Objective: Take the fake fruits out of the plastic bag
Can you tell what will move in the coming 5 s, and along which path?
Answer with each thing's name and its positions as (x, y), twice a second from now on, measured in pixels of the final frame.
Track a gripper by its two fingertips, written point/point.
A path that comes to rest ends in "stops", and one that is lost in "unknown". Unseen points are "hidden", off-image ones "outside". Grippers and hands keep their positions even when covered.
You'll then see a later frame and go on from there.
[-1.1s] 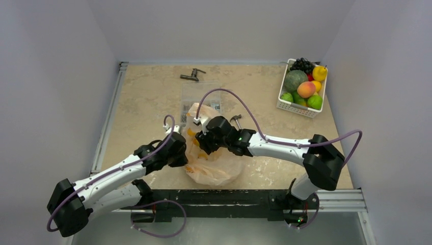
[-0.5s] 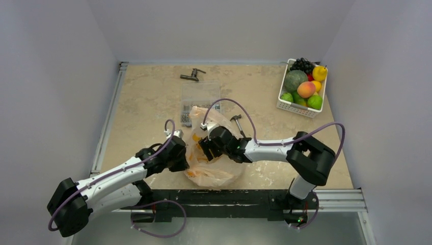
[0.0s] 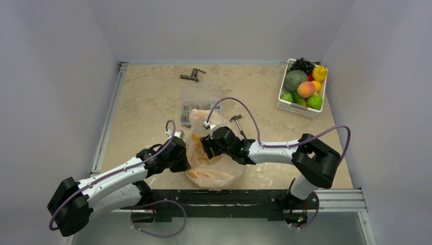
translucent orange plastic bag: (215, 150) (212, 148) (202, 145) (199, 138) (192, 128) (187, 130) (183, 129) stops
yellow fake starfruit: hidden hidden (190, 150) (178, 155) (189, 150) (219, 102) (280, 74) (304, 67) (308, 72) stops
robot's left gripper: (190, 167)/(190, 167) (186, 164)/(186, 164) (169, 145)/(169, 145) (170, 142)/(170, 142) (165, 142)/(165, 142) (148, 141)/(160, 134) (145, 140)/(164, 134) (160, 145)/(177, 148) stops
robot's right gripper: (204, 149)/(214, 142) (203, 145)/(209, 141) (190, 153)/(193, 147) (175, 155)/(177, 150) (179, 173)/(179, 167) (201, 118)/(205, 111) (280, 67)/(287, 69) (305, 59)/(313, 61) (306, 66)/(313, 68) (301, 65)/(315, 69) (302, 63)/(318, 68)

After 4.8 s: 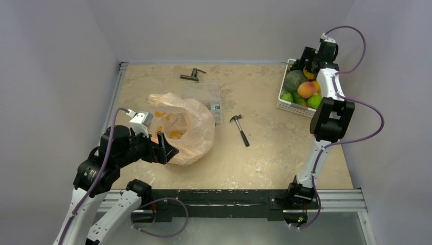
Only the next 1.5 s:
robot's left gripper: (160, 146)/(177, 150) (160, 146)/(177, 150) (156, 143)/(174, 147) (137, 134)/(155, 139)
robot's right gripper: (301, 64)/(317, 69) (302, 64)/(318, 69) (315, 51)/(335, 60) (302, 68)/(322, 74)

